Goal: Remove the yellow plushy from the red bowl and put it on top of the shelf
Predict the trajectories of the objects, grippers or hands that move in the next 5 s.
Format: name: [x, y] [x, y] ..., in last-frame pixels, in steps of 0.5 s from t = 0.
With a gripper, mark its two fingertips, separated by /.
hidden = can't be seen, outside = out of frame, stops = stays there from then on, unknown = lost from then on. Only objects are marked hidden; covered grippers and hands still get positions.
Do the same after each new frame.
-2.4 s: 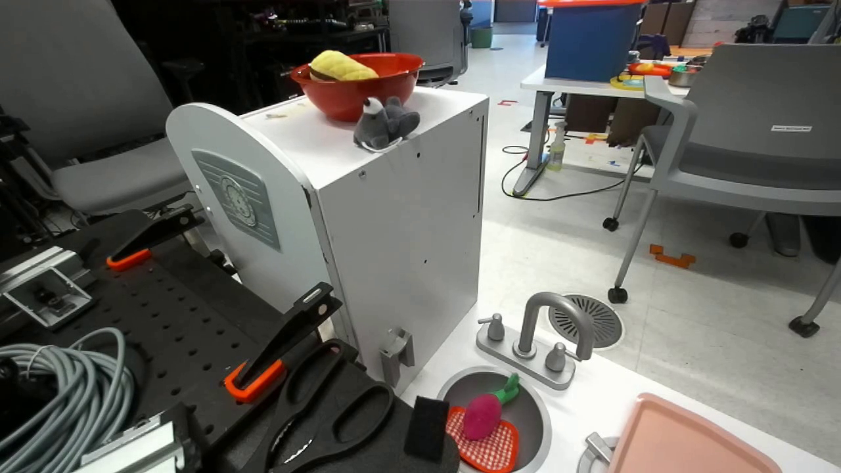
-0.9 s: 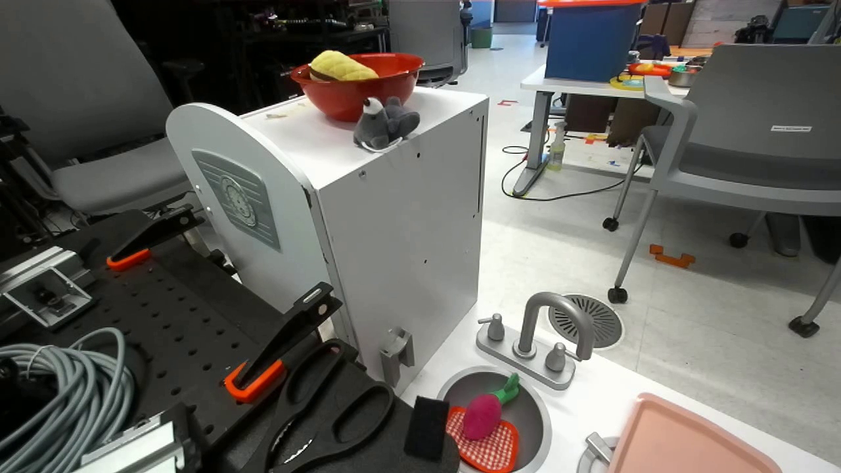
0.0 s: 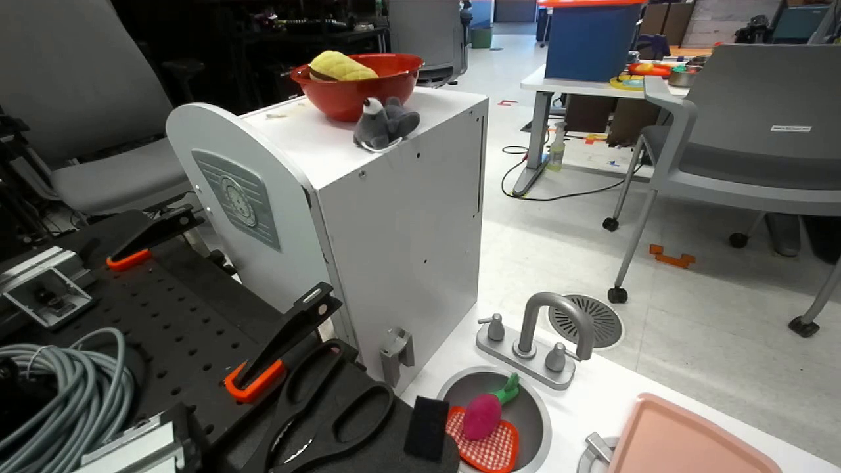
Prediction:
black robot gripper: [336, 25]/[292, 20] [341, 26]/[299, 21] [358, 30]/[317, 24] [378, 38]/[335, 32] [381, 39]/[339, 32] [376, 34]/[334, 29] [367, 35]/[325, 29] [363, 39]/[321, 32] [363, 46]/[321, 39] [364, 66]/[323, 56] [366, 76]/[326, 64]

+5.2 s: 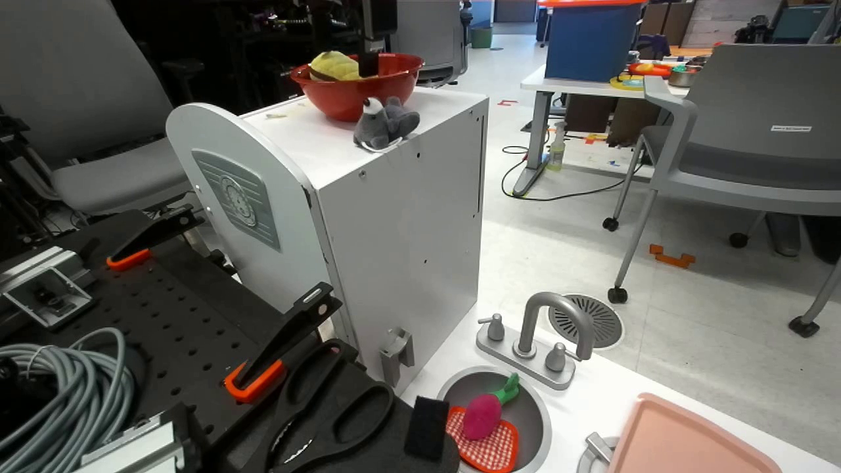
black robot gripper: [368, 76]/[327, 64] [372, 67]/[330, 56] [376, 58]/[332, 49] [361, 63]/[320, 53] [359, 68]/[318, 57] [366, 68]/[325, 57] [374, 67]/[332, 56] [373, 68]/[334, 58] [363, 72]/[341, 64] [353, 70]/[346, 65] [357, 70]/[343, 63]

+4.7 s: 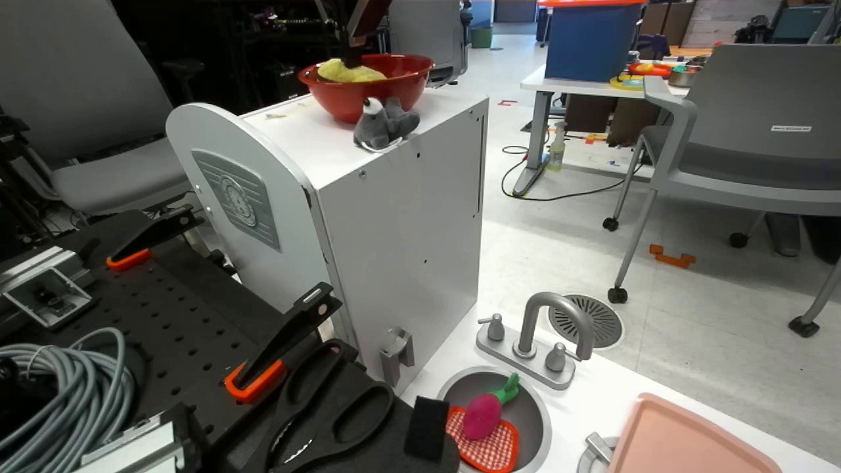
black robot gripper: [351, 68]/[346, 64] [362, 71]/[340, 63] [370, 70]/[335, 60] [371, 69]/[330, 59] [364, 72]/[327, 61] [355, 76]/[327, 64] [352, 77]/[330, 64] [349, 72]/[334, 63] [347, 68]/[337, 61] [347, 65]/[341, 60] [352, 59]/[345, 53]

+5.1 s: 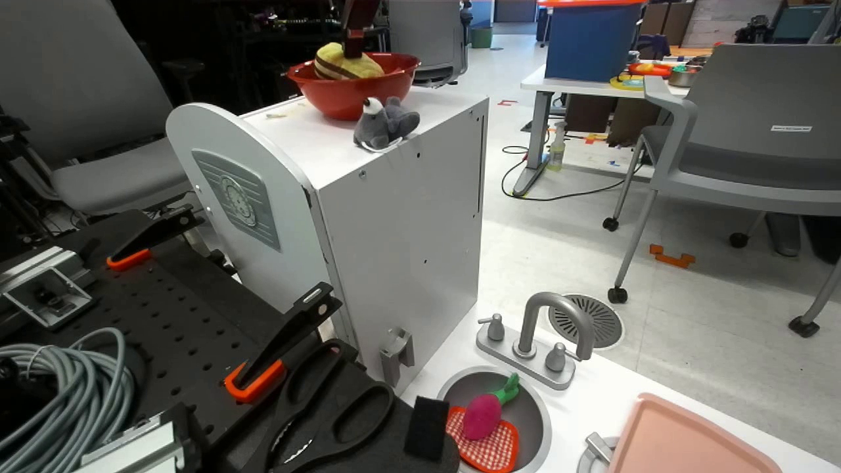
yellow striped plushy: [348, 67] [356, 53] [343, 25] [317, 9] [280, 25] [262, 41] [257, 65] [273, 101] [283, 120] stops
black robot gripper: [352, 58]/[346, 53] [358, 39]/[352, 35] outside outside [275, 1]/[277, 0] [259, 15]/[263, 12] [250, 24]/[255, 20] outside outside outside outside

